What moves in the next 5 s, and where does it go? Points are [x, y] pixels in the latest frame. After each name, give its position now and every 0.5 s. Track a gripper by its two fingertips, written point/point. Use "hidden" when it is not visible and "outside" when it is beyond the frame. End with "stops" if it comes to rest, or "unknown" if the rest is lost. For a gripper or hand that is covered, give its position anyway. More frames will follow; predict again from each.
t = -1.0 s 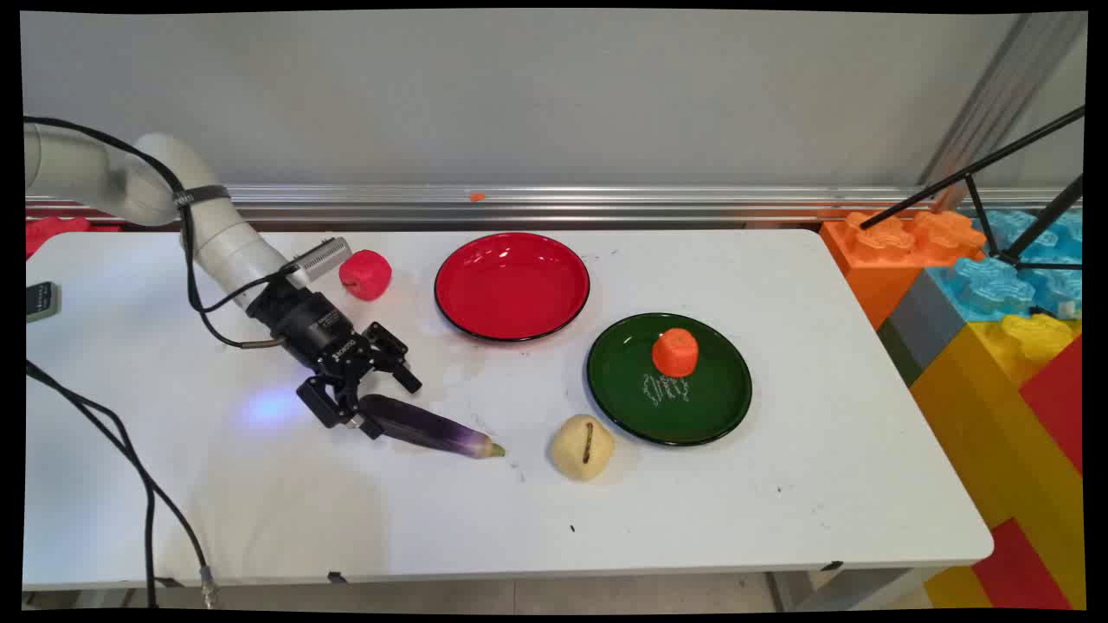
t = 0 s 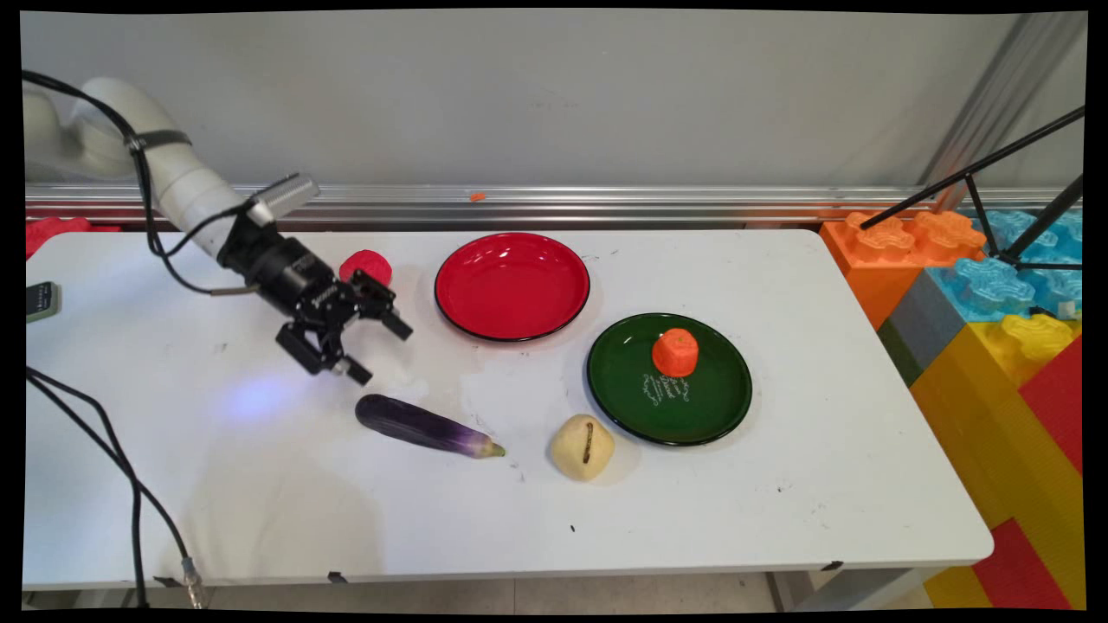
robot gripper: [367, 379]/[407, 334] [375, 327]/[407, 285] [342, 319]/[377, 279] [340, 313]/[373, 274] [380, 317]/[410, 277] [448, 321]/[470, 281] [525, 321]/[538, 282] [581, 326]/[587, 287] [609, 337]/[614, 299] [636, 349]/[640, 310] [658, 357]/[661, 318]

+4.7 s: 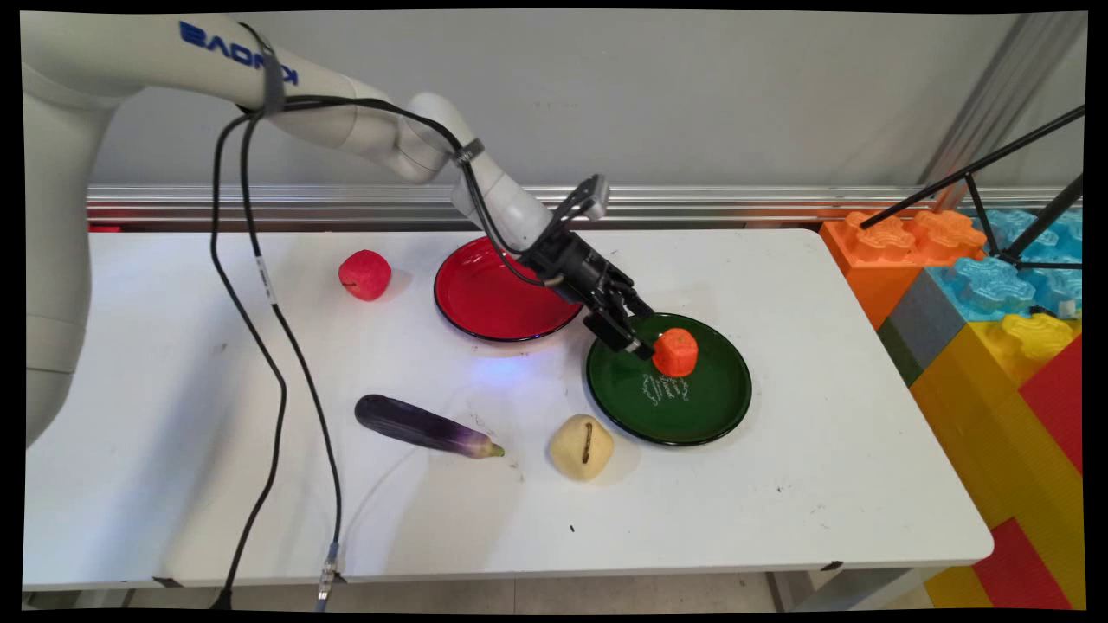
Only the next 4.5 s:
small orange cup: [675, 353] [675, 353] [675, 353] [676, 353] [669, 350] [650, 338] [609, 320] [550, 318] [496, 334] [467, 346]
robot gripper: [649, 355]/[653, 315] [666, 360]/[668, 321] [683, 364]/[684, 328] [689, 363]/[687, 332] [683, 358]/[681, 330] [664, 344]/[665, 316] [622, 325]/[627, 296] [561, 324]/[569, 294] [503, 342]/[515, 311] [473, 355]/[488, 325]

